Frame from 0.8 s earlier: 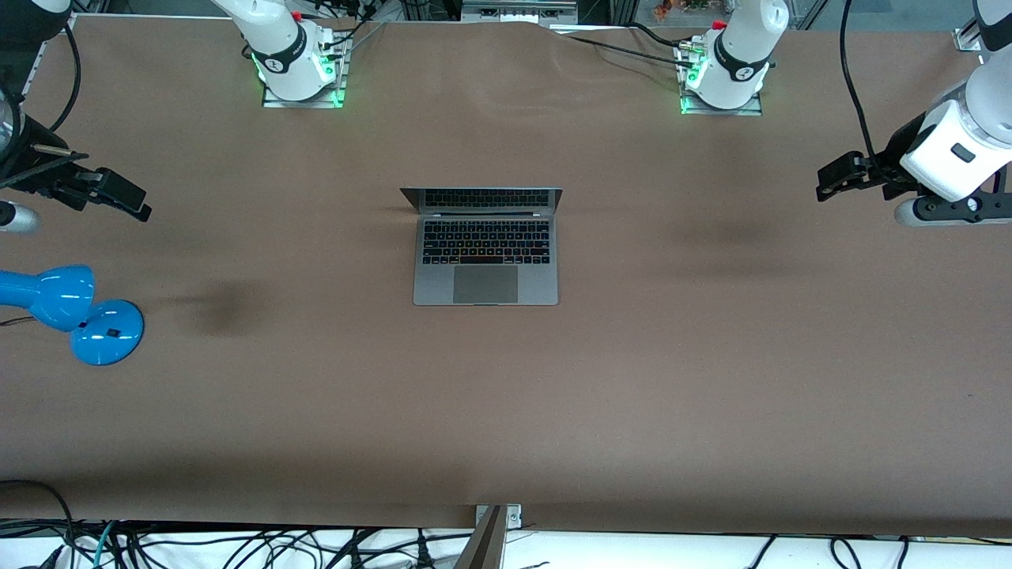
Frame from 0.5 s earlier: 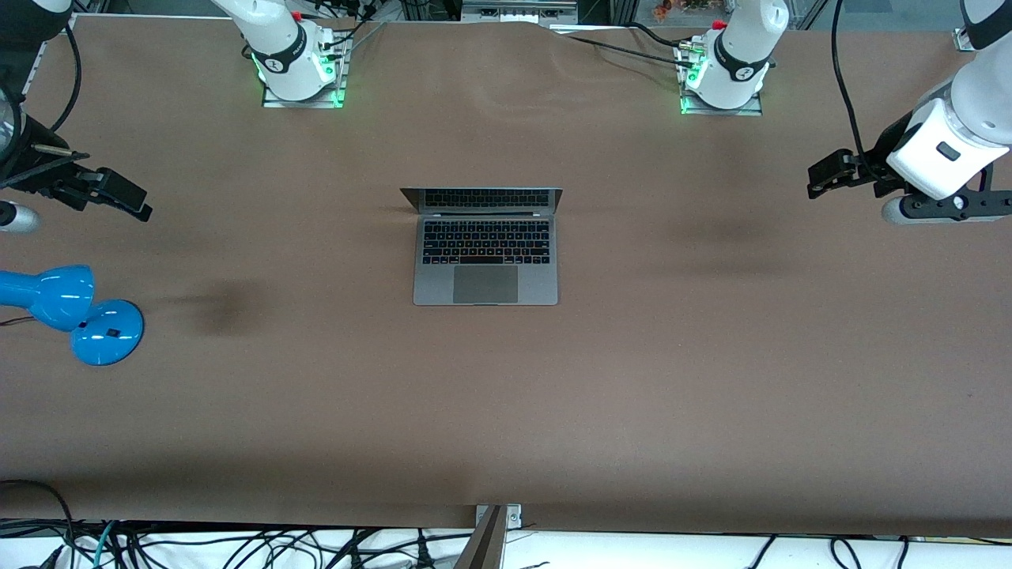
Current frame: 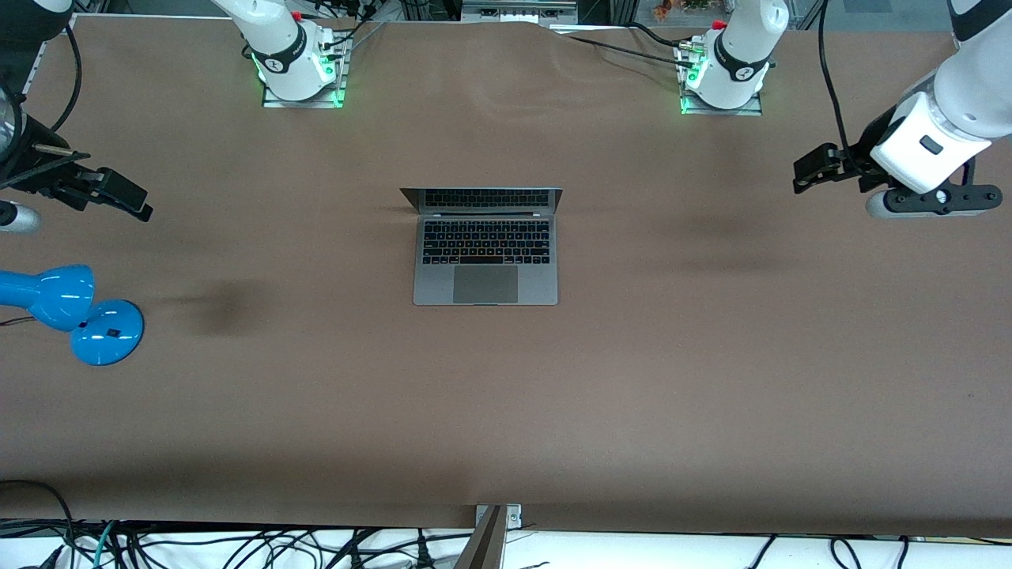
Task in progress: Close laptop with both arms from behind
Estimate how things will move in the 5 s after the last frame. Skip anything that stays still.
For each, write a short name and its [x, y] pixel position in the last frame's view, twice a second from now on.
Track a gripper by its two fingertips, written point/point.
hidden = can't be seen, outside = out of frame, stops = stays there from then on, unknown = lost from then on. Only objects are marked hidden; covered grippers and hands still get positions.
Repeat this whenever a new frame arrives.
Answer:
robot's left gripper: [796, 188]/[857, 185] [732, 175]/[792, 172] [642, 156]/[698, 150] [569, 152]/[620, 144] [539, 146]/[584, 136] [544, 134]/[556, 132] [544, 136]/[544, 135] [536, 149]/[537, 149] [535, 174]/[536, 174] [537, 190]/[538, 190] [537, 218]/[538, 218]
robot's right gripper: [87, 205]/[146, 216] [88, 206]/[147, 216] [115, 204]/[175, 210] [173, 182]/[232, 183] [236, 160]/[292, 157] [304, 161]/[352, 153] [360, 163]/[373, 160] [403, 172]/[403, 172] [419, 185]/[419, 185] [429, 206]/[430, 206] [430, 229]/[431, 229]

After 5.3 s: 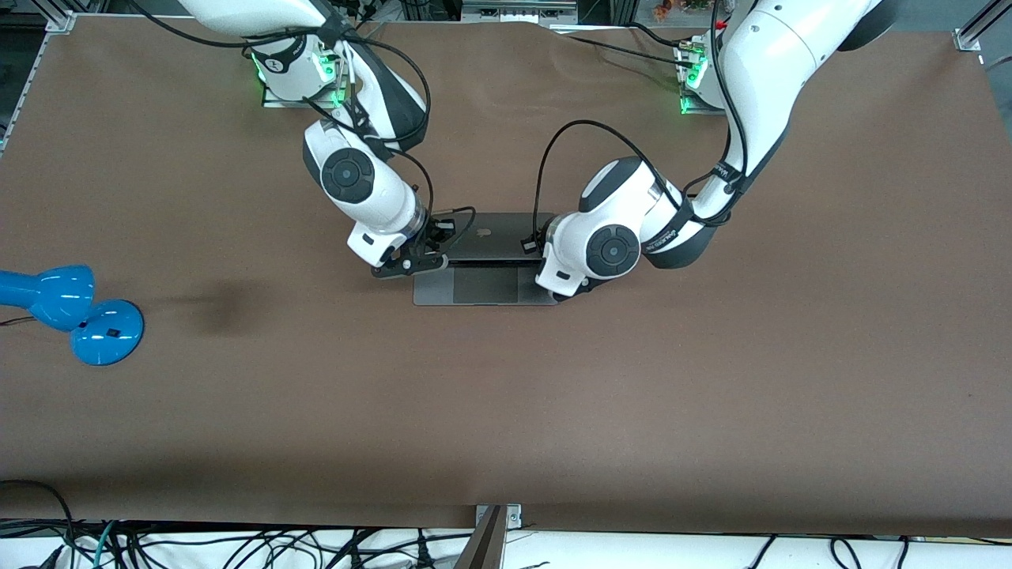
robot's left gripper: [541, 233]/[542, 233] [543, 250]/[543, 250] [543, 267]/[544, 266] [543, 275]/[544, 275] [543, 277]/[544, 277] [541, 285]/[548, 281] [540, 281]/[575, 266] [580, 250]/[629, 238] [668, 226]/[724, 223] [751, 183]/[812, 183] [839, 163]/[902, 171]
robot's right gripper: [434, 246]/[434, 246] [430, 265]/[430, 265] [427, 283]/[427, 283] [427, 298]/[428, 297] [429, 301]/[430, 301] [401, 304]/[424, 302] [308, 296]/[355, 299] [216, 305]/[265, 304] [124, 264]/[181, 261] [69, 189]/[135, 189] [73, 193]/[136, 196]

